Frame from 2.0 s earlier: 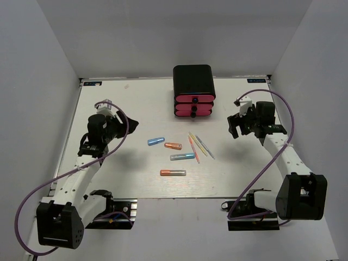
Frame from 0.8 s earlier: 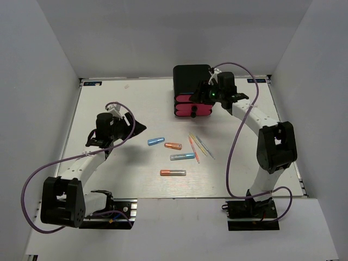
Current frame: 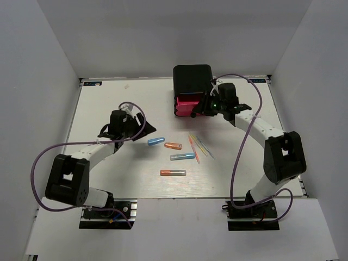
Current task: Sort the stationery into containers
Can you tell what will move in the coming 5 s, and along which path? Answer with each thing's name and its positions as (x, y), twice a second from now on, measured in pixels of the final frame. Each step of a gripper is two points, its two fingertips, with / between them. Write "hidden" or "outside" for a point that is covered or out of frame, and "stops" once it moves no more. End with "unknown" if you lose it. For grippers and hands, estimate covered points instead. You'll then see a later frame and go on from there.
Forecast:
short blue capsule-shaped case: (156, 141) (156, 141) (156, 141) (156, 143) (165, 110) (178, 94) (190, 94) (194, 102) stops
robot's left gripper: (147, 133)/(155, 129) (148, 130)/(158, 133) (155, 133)/(161, 138) (158, 139)/(161, 142) (162, 119)/(165, 122) (181, 85)/(184, 87) (191, 92)/(195, 96) (188, 84)/(196, 91) (156, 120)/(165, 123) (141, 140)/(151, 140) (141, 146)/(152, 146)
robot's right gripper: (194, 110)/(199, 111) (190, 117)/(203, 118) (198, 135)/(209, 132) (201, 139)/(212, 133) (203, 148)/(212, 137) (204, 149)/(205, 148) (203, 147)/(206, 142) (201, 136)/(204, 130) (189, 145)/(189, 136) (178, 150)/(176, 141) (175, 147)/(175, 143)

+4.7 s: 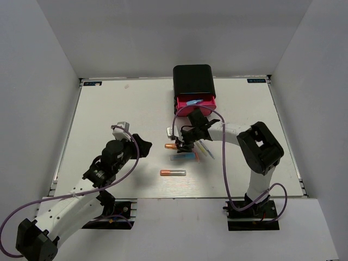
short orange capsule-shaped case: (173, 146) (172, 145) (172, 119) (187, 100) (194, 102) hidden hidden hidden hidden hidden hidden
robot's left gripper: (141, 143)/(151, 143) (142, 147)/(153, 147) (148, 145)/(159, 146) (155, 143)/(165, 144) (156, 142)/(166, 143) (156, 141)/(166, 143) (157, 142)/(167, 144) (158, 140)/(168, 142) (158, 141)/(168, 142) (158, 140)/(168, 142) (179, 121)/(182, 121)
robot's right gripper: (177, 152)/(176, 143) (175, 145)/(175, 144) (174, 122)/(174, 120) (190, 101)/(190, 99) (194, 101)/(197, 94) (196, 103)/(196, 103) (203, 112)/(203, 112) (203, 113)/(205, 107) (201, 108)/(203, 101) (199, 107)/(201, 102) (202, 123)/(204, 117)

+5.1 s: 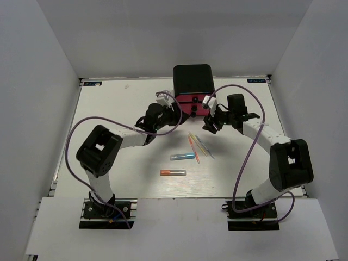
thin blue pen: (205, 147) (205, 147) (205, 147) (205, 147) (205, 147) (205, 147) (205, 147) (205, 147) (205, 147) (205, 147) (202, 136)
robot's left gripper: (182, 116)/(189, 116) (187, 112)/(195, 109) (190, 111)/(197, 108) (192, 110)/(196, 109) (190, 119)/(196, 117) (182, 128)/(190, 127) (161, 140)/(169, 140) (151, 144)/(163, 141) stops
robot's right gripper: (203, 127)/(207, 119) (210, 124)/(216, 117) (212, 124)/(219, 118) (212, 128)/(218, 121) (209, 138)/(214, 128) (208, 142)/(210, 135) (205, 147)/(208, 141) (203, 143)/(207, 138) (203, 144)/(206, 138) (202, 147)/(206, 141) (205, 144)/(206, 143)

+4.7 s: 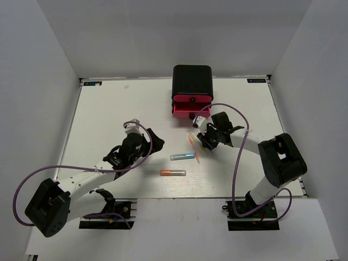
thin blue pen: (206, 145) (198, 128) (190, 111) (189, 108) (189, 108) (195, 107) stops
thin yellow pen: (199, 144) (194, 148) stops
robot's left gripper: (149, 146)/(163, 141) (153, 144)/(161, 141) (154, 145)/(163, 141) (154, 144)/(163, 141) (154, 145)/(163, 141) (157, 144)/(164, 142) (175, 136)/(177, 136) (172, 142)/(179, 141) (169, 143)/(177, 142) stops
robot's right gripper: (203, 145)/(206, 142) (204, 139)/(204, 138) (191, 108)/(191, 107) (190, 110)/(190, 108) (190, 108)/(190, 106) (191, 107)/(191, 106) (196, 127)/(196, 127) (195, 158)/(196, 154) (194, 153)/(195, 149) stops

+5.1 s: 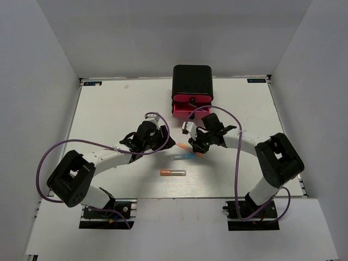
thin yellow pen: (192, 150) (192, 149) (192, 148) (192, 146) (188, 127) (189, 109) stops
robot's left gripper: (167, 144)/(175, 143) (167, 144)/(175, 142) (166, 144)/(175, 143) (166, 144)/(175, 143) (166, 145)/(175, 143) (166, 145)/(175, 144) (166, 145)/(175, 144) (171, 141)/(180, 139) (182, 133)/(185, 138) (180, 141)/(181, 148) (182, 143)/(183, 151)
robot's right gripper: (193, 151)/(194, 148) (193, 149)/(194, 146) (194, 150)/(195, 147) (194, 147)/(195, 146) (192, 129)/(192, 129) (194, 110)/(194, 109) (197, 107)/(198, 106) (197, 108)/(197, 105) (203, 104)/(203, 104) (210, 119)/(210, 118) (212, 123)/(213, 121)

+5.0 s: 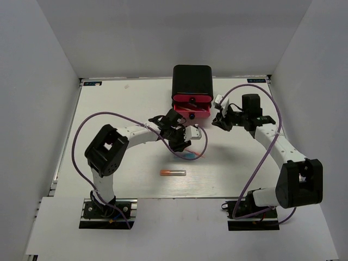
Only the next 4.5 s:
thin orange pen: (190, 151) (190, 151) (193, 137) (198, 120) (199, 98) (197, 100) (195, 104) (195, 104) (194, 106) (193, 107)
robot's left gripper: (182, 143)/(183, 151) (183, 146)/(183, 150) (183, 146)/(183, 147) (191, 122)/(191, 122) (190, 100)/(190, 101) (187, 102)/(187, 102) (186, 106)/(186, 106) (185, 105)/(186, 106) (184, 103)/(186, 110) (179, 90)/(184, 100)
robot's right gripper: (212, 123)/(213, 121) (213, 124)/(214, 122) (213, 127)/(214, 125) (215, 127)/(215, 125) (217, 127)/(218, 125) (219, 127)/(220, 125) (219, 127)/(220, 125) (219, 127)/(221, 125) (219, 127)/(221, 125) (215, 126)/(216, 124)

